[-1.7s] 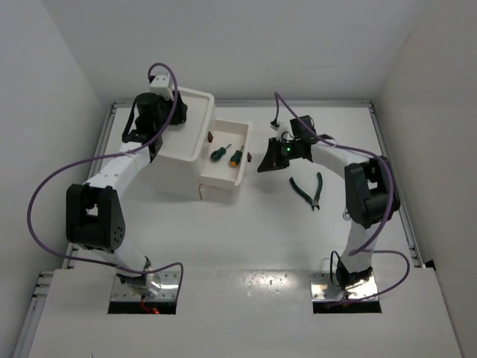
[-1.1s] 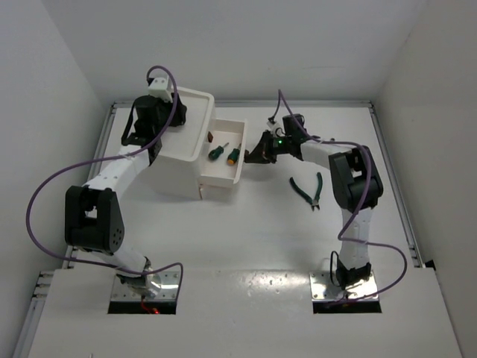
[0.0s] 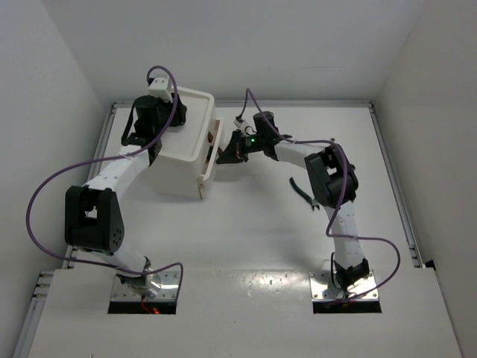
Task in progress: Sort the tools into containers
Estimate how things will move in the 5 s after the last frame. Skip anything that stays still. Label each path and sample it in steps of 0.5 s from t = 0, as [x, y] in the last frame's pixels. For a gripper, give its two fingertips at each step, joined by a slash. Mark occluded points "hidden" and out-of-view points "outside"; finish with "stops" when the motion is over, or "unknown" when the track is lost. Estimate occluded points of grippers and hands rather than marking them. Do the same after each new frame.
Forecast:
white drawer with brown handle: [194, 163] [194, 163] [194, 163] [194, 163] [194, 163] [194, 163] [193, 163] [195, 163] [206, 165] [219, 166] [225, 167]
robot's right gripper: [217, 162]/[217, 162] [210, 159]/[210, 159] [220, 162]/[225, 167] [233, 160]/[238, 156] [226, 173]/[228, 164] [218, 167]/[220, 157] [214, 166]/[216, 158] [214, 163]/[214, 163] [229, 164]/[229, 164] [246, 165]/[246, 165] [252, 166]/[253, 165]

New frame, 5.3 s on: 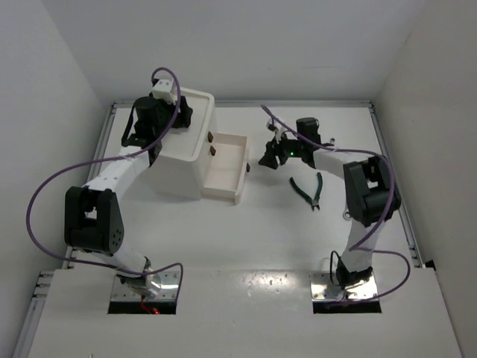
green-handled pliers: [309, 192] [309, 192] [309, 192] [309, 192] [309, 192] [308, 189] [281, 157] [248, 139] [230, 157] [228, 160] [227, 166]
robot's right gripper: [259, 162]/[265, 155] [303, 130]/[309, 130] [314, 178]/[323, 178] [320, 183]/[329, 184] [318, 178]/[327, 179] [321, 178]/[322, 178] [296, 133]/[297, 133] [266, 143]/[267, 143] [248, 152]/[248, 152] [237, 148]/[248, 154] [231, 143]/[231, 143]

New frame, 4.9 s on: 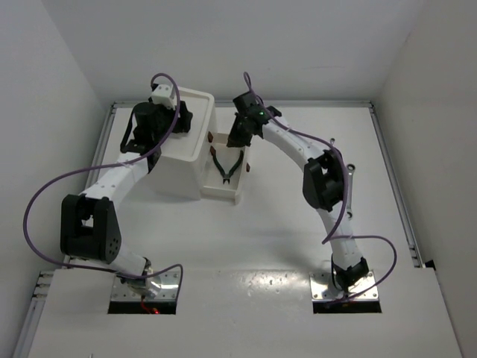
white drawer with brown handle: [225, 167] [225, 167] [225, 167] [219, 166] [209, 165] [199, 163] [193, 163] stops
green-handled pliers: [227, 166] [227, 166] [227, 166] [222, 166] [213, 165] hidden hidden hidden hidden hidden hidden
robot's left gripper: [177, 119]/[193, 122] [177, 120]/[193, 123] [177, 120]/[193, 123] [177, 120]/[193, 123] [177, 120]/[193, 123] [177, 120]/[193, 123] [177, 120]/[193, 123] [177, 121]/[194, 124] [172, 125]/[191, 127] [168, 125]/[188, 126] [167, 125]/[187, 125]
robot's right gripper: [230, 144]/[230, 144] [265, 122]/[274, 123] [260, 178]/[260, 178] [241, 171]/[241, 171] [230, 169]/[230, 170] [219, 168]/[219, 168] [212, 169]/[213, 169] [233, 145]/[240, 149] [309, 136]/[316, 138] [344, 187]/[355, 190] [347, 194]/[358, 197]

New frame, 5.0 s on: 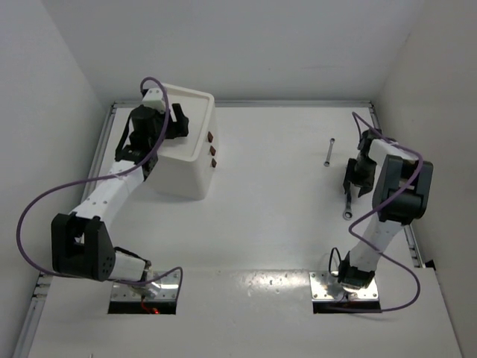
white drawer cabinet: [181, 143] [181, 143] [181, 143] [180, 144] [174, 148] [170, 150] stops
white drawer with brown handle: [190, 148] [190, 148] [190, 148] [188, 150] [182, 156] [178, 158] stops
white drawer with brown handle: [192, 163] [192, 163] [192, 163] [191, 164] [184, 169] [181, 171] stops
large silver wrench: [349, 192] [348, 192] [331, 182] [282, 134] [239, 109] [226, 105] [198, 107] [176, 120] [163, 128] [162, 134] [162, 135]
robot's left gripper: [167, 125]/[187, 124] [167, 124]/[187, 123] [166, 123]/[187, 123] [158, 119]/[182, 117] [146, 124]/[170, 119] [164, 122]/[184, 120] [111, 85]/[138, 74] [98, 116]/[124, 103] [90, 126]/[117, 111] [94, 129]/[120, 115] [97, 130]/[123, 116]
robot's right gripper: [347, 193]/[358, 196] [349, 191]/[353, 192] [330, 187]/[332, 188] [282, 130]/[284, 132] [233, 102]/[234, 104] [223, 103]/[224, 104] [193, 104]/[194, 105] [171, 117]/[172, 119] [163, 127]/[164, 129] [157, 129]/[164, 135] [153, 125]/[162, 132]

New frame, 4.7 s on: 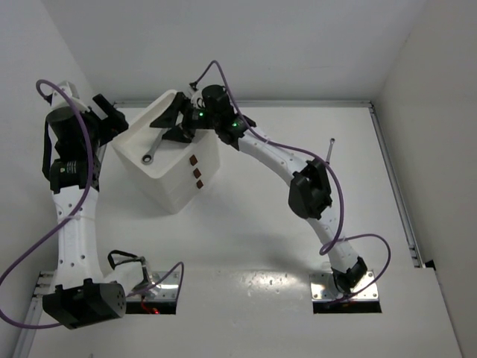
small silver wrench: [329, 152] [329, 152] [329, 152] [329, 152] [329, 152] [321, 155] [308, 159] [304, 160] [304, 160] [299, 156] [292, 151]
robot's left gripper: [95, 129]/[121, 115] [96, 131]/[122, 117] [96, 129]/[122, 115] [91, 119]/[118, 106] [88, 120]/[115, 106] [86, 120]/[113, 106] [87, 120]/[114, 106] [94, 120]/[120, 107] [92, 122]/[118, 108] stops
robot's right gripper: [152, 126]/[162, 136] [171, 112]/[180, 116] [314, 133]/[323, 133] [326, 152]/[335, 153] [328, 154]/[336, 155] [330, 153]/[330, 153] [301, 144]/[301, 144] [300, 148]/[308, 151] [304, 155]/[311, 157] [304, 162]/[310, 163] [304, 163]/[304, 163]

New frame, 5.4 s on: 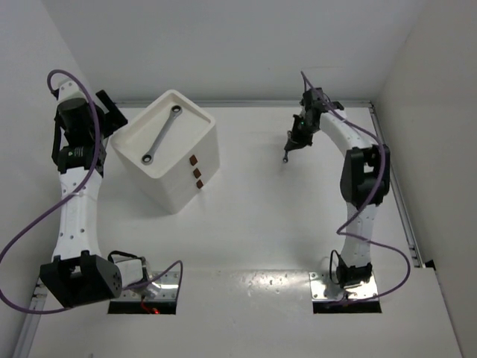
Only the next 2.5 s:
small silver wrench: [288, 147] [240, 122] [194, 106] [173, 121] [179, 132] [175, 134]
robot's left gripper: [91, 127]/[117, 113] [94, 130]/[120, 115] [97, 135]/[122, 121] [93, 135]/[119, 121] stops
robot's right gripper: [288, 149]/[288, 149] [253, 112]/[253, 112] [192, 107]/[192, 107] [173, 124]/[173, 124] [179, 134]/[180, 135] [171, 128]/[179, 133]

